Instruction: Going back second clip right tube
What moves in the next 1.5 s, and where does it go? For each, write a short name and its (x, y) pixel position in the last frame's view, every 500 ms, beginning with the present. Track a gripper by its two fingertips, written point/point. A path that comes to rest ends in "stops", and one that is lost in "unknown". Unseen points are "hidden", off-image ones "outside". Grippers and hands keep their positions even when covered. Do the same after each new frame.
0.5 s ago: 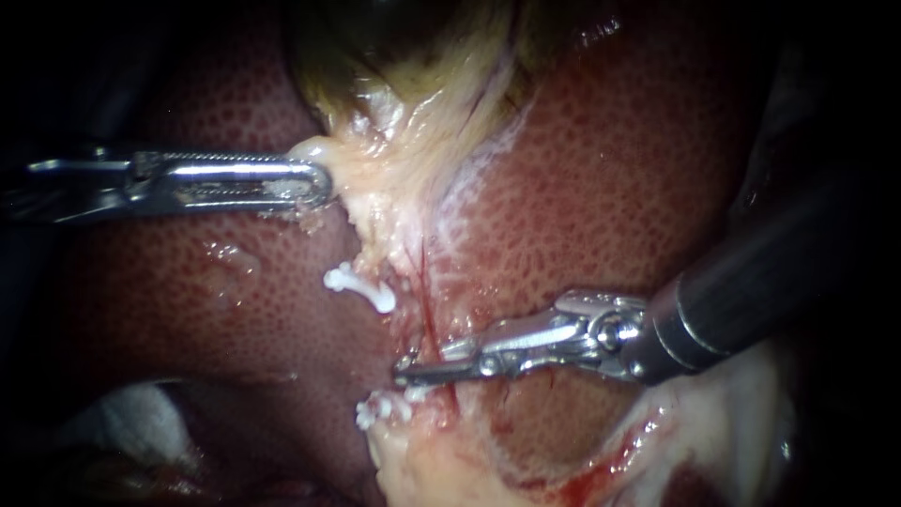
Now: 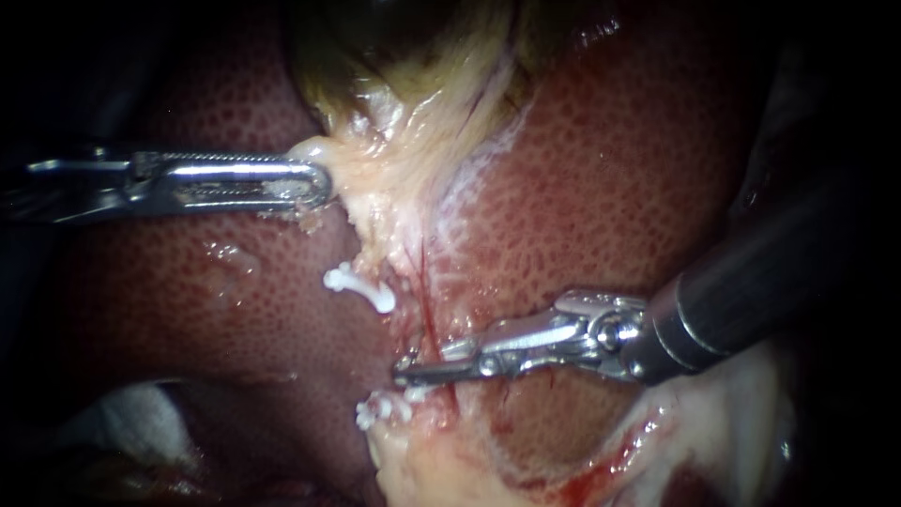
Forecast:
right gripper: (396, 379)/(403, 362) (414, 370)/(438, 318) (498, 342)/(503, 280) (544, 327)/(541, 256)

